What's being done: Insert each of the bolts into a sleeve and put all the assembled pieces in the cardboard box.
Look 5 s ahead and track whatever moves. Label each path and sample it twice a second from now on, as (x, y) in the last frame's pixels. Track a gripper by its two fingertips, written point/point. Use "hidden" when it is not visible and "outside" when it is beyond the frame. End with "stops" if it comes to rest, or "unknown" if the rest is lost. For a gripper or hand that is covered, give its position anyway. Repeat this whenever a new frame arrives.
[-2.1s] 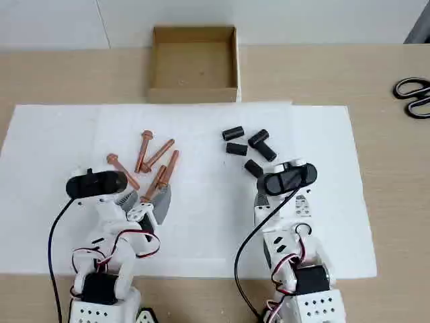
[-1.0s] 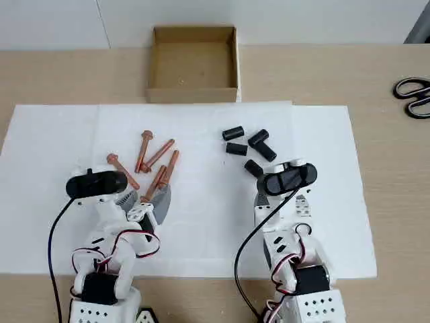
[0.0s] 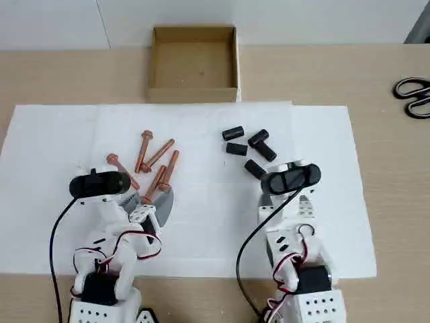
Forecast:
black sleeve: (255, 169) (255, 169) (255, 169) (255, 169) (255, 169) (254, 165) (251, 163) (248, 166) (246, 166) (247, 159) (247, 153)
left gripper: (138, 192)/(171, 186) (85, 165)/(124, 157) (92, 176)/(130, 170) (109, 191)/(144, 187) (107, 186)/(142, 182) (107, 186)/(142, 182) (107, 187)/(142, 183) (107, 189)/(142, 185) (106, 186)/(142, 182) (106, 179)/(140, 176) (109, 171)/(128, 168)
right gripper: (266, 182)/(277, 178) (305, 149)/(340, 145) (281, 156)/(316, 152) (246, 171)/(277, 165) (242, 171)/(271, 163) (243, 167)/(271, 159) (239, 162)/(267, 155) (239, 168)/(261, 161) (239, 168)/(256, 162) (239, 160)/(256, 154) (239, 155)/(256, 149)

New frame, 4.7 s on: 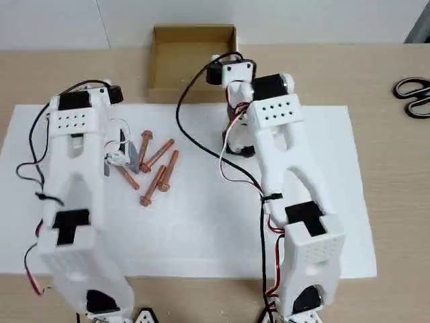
copper bolt: (124, 172) (124, 172) (117, 160) (111, 149) (105, 120) (102, 133) (155, 141) (177, 148) (200, 156) (217, 159) (227, 156)
black sleeve: (247, 151) (247, 153) (246, 151) (244, 149) (259, 145) (276, 162) (248, 179) (246, 182) (243, 185) (241, 187) (240, 188)
left gripper: (107, 176)/(138, 174) (110, 168)/(121, 165) (106, 155)/(116, 152) (102, 142)/(112, 140) (98, 115)/(109, 112) (93, 131)/(109, 128) (144, 135)/(160, 133) (166, 141)/(182, 139) (187, 148)/(204, 146) (205, 151)/(222, 149) (218, 149)/(234, 148)
right gripper: (239, 153)/(256, 147) (239, 155)/(256, 149) (237, 153)/(255, 147) (235, 152)/(253, 145) (248, 145)/(268, 138) (263, 168)/(287, 157) (235, 182)/(256, 172) (233, 184)/(254, 174) (232, 185)/(252, 176) (230, 186)/(250, 178) (228, 188)/(249, 180)

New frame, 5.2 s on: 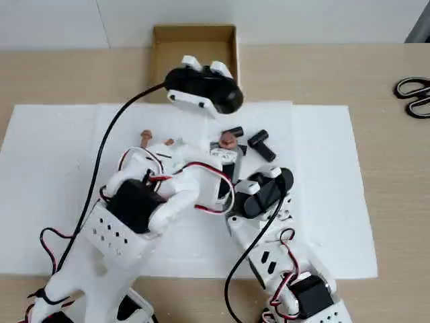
copper bolt: (231, 155) (233, 155) (230, 161) (226, 168) (228, 169) (235, 173) (253, 182) (273, 203) (282, 211) stops
black sleeve: (239, 189) (240, 189) (239, 189) (239, 188) (240, 189) (240, 189) (254, 186) (294, 178) hidden hidden hidden
left gripper: (223, 148)/(239, 147) (225, 148)/(241, 147) (221, 153)/(237, 153) (215, 159)/(232, 159) (218, 161)/(234, 161) (218, 165)/(232, 166) (208, 158)/(223, 163) (187, 143)/(211, 156) (204, 160)/(224, 177) (239, 184)/(252, 203) (261, 193)/(271, 215)
right gripper: (228, 188)/(248, 180) (228, 188)/(248, 180) (228, 188)/(248, 180) (227, 188)/(247, 180) (228, 189)/(248, 181) (229, 189)/(249, 181) (243, 186)/(264, 178) (281, 179)/(304, 173) (339, 183)/(362, 182) (402, 206)/(414, 213) (426, 220)/(429, 232)

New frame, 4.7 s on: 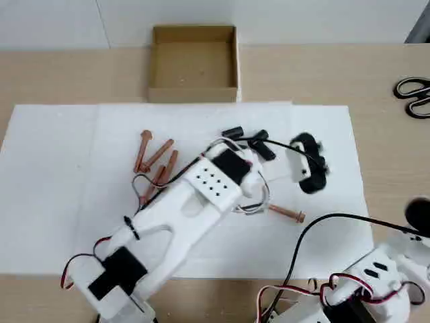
left gripper: (252, 190)/(263, 211) (267, 195)/(277, 217) (283, 201)/(291, 224) (283, 202)/(290, 222) (283, 202)/(290, 219) (284, 203)/(289, 217) (285, 202)/(289, 212) (285, 197)/(289, 206) (283, 186)/(288, 195) (282, 176)/(287, 184) (242, 134)/(250, 139)
right gripper: (424, 218)/(429, 229) (427, 221)/(429, 233) (429, 225)/(429, 238) (429, 225)/(429, 238) (429, 225)/(429, 238) (429, 225)/(429, 238) (429, 225)/(429, 238) (429, 225)/(429, 238) (429, 225)/(429, 238) (429, 225)/(429, 238) (381, 201)/(391, 207)

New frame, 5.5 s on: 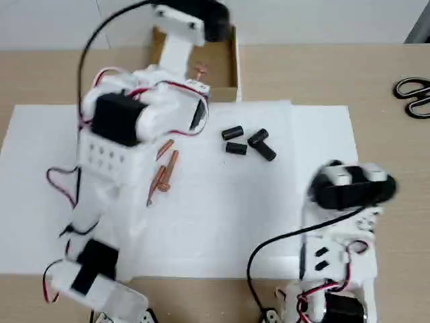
copper bolt: (198, 80) (164, 77) (130, 73) (150, 92) (183, 115) (211, 135) (218, 140) (220, 144) (220, 156) (219, 169) (220, 182)
black sleeve: (333, 172) (290, 176) (247, 180) (235, 182) (232, 183) (228, 185) (226, 187) (225, 188) (223, 188) stops
left gripper: (193, 84)/(204, 85) (160, 82)/(173, 82) (126, 79)/(141, 79) (146, 96)/(160, 96) (179, 117)/(192, 118) (207, 135)/(219, 137) (214, 140)/(225, 142) (216, 143)/(227, 146) (215, 155)/(227, 158) (215, 167)/(226, 170) (204, 175)/(224, 183)
right gripper: (320, 172)/(343, 169) (277, 176)/(300, 170) (234, 179)/(256, 172) (223, 181)/(244, 173) (219, 183)/(240, 175) (217, 185)/(237, 176) (215, 187)/(235, 177) (214, 188)/(234, 178) stops

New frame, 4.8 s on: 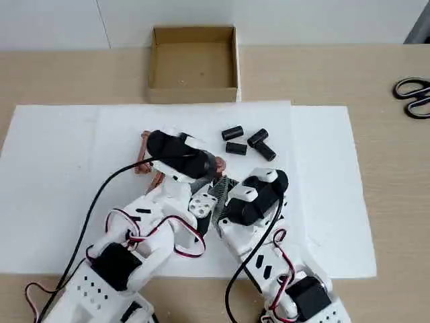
copper bolt: (218, 176) (222, 190) (254, 172) hidden hidden hidden hidden hidden (226, 75) stops
black sleeve: (221, 189) (223, 192) (254, 178) hidden hidden hidden hidden hidden (226, 81) stops
left gripper: (214, 174)/(226, 177) (188, 176)/(222, 192) (114, 175)/(155, 187) (114, 183)/(151, 194) (114, 184)/(151, 195) (114, 184)/(151, 195) (114, 184)/(151, 195) (114, 185)/(151, 194) (113, 186)/(149, 193) (97, 187)/(135, 189) (87, 188)/(125, 187)
right gripper: (212, 190)/(230, 180) (212, 190)/(232, 182) (244, 172)/(265, 166) (232, 80)/(251, 74) (206, 52)/(221, 48) (206, 62)/(221, 58) (208, 67)/(233, 60) (215, 83)/(246, 74) (235, 122)/(264, 115) (245, 141)/(274, 133) (255, 153)/(282, 146)

